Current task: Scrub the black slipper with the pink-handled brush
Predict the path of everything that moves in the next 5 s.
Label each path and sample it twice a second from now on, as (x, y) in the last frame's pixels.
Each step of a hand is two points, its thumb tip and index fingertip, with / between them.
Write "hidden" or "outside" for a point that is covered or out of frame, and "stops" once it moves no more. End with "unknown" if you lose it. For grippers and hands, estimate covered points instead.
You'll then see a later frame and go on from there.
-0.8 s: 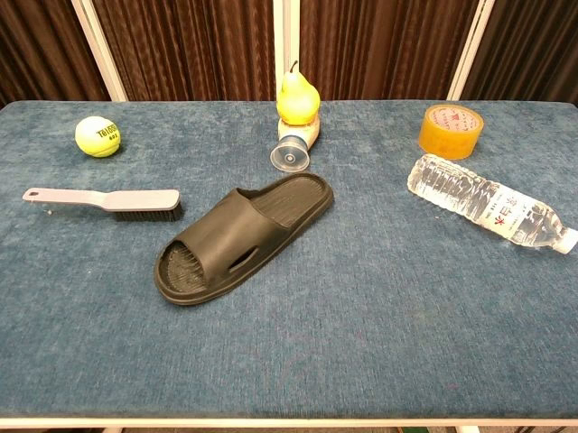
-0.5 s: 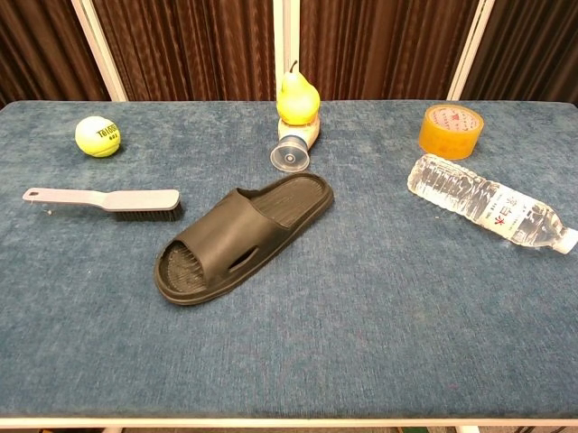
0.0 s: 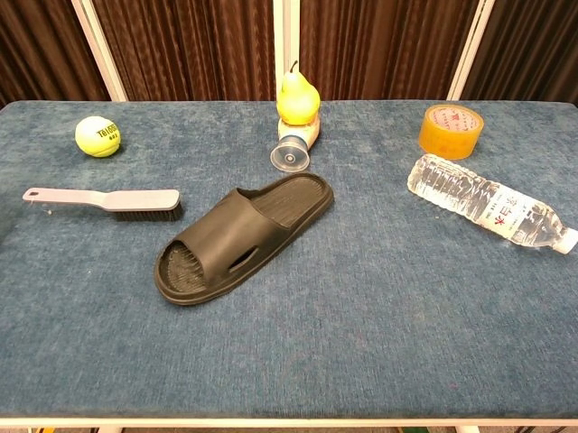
pink-handled brush: (114, 203) (114, 203) (112, 204) (109, 206) (116, 199) (114, 146) (104, 137) (112, 172) (144, 190) (167, 191) (170, 196)
left robot hand: outside (45, 207)/(74, 168) (61, 225)/(89, 184) (76, 241)/(102, 198) (82, 229)/(95, 199) (85, 179)/(95, 163) (74, 170)/(87, 161) (78, 204)/(91, 196) (109, 218)/(121, 210) (131, 215)/(144, 207) (136, 218)/(149, 211)
right robot hand: outside outside outside outside outside outside (454, 187)/(379, 96) (375, 205)/(301, 134) (319, 222)/(258, 178) (315, 224)/(263, 189) (314, 223)/(262, 188)

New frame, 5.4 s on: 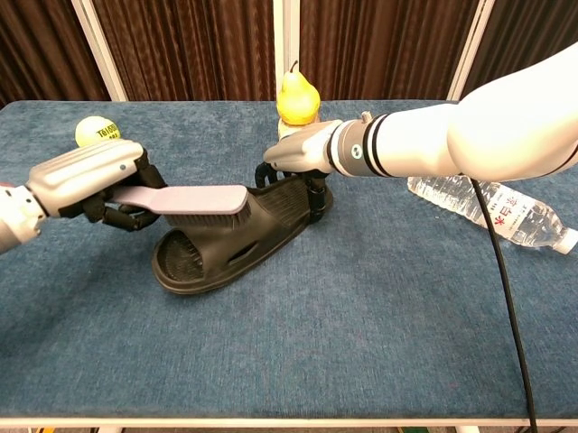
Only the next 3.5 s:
pink-handled brush: (167, 203) (166, 201) (156, 199) (148, 195) (133, 221) (107, 208) (97, 202) (100, 209)
left robot hand: (136, 226)/(148, 218) (141, 228)/(154, 220) (129, 227)/(141, 218) (120, 224)/(132, 215) (103, 250)/(117, 242) (73, 233)/(86, 223) (81, 228)/(100, 178) outside
right robot hand: (313, 222)/(261, 188) (313, 222)/(260, 188) (313, 222)/(260, 188) (314, 223)/(260, 189) (315, 225)/(258, 188) (324, 213)/(258, 163) (384, 168)/(319, 94) outside

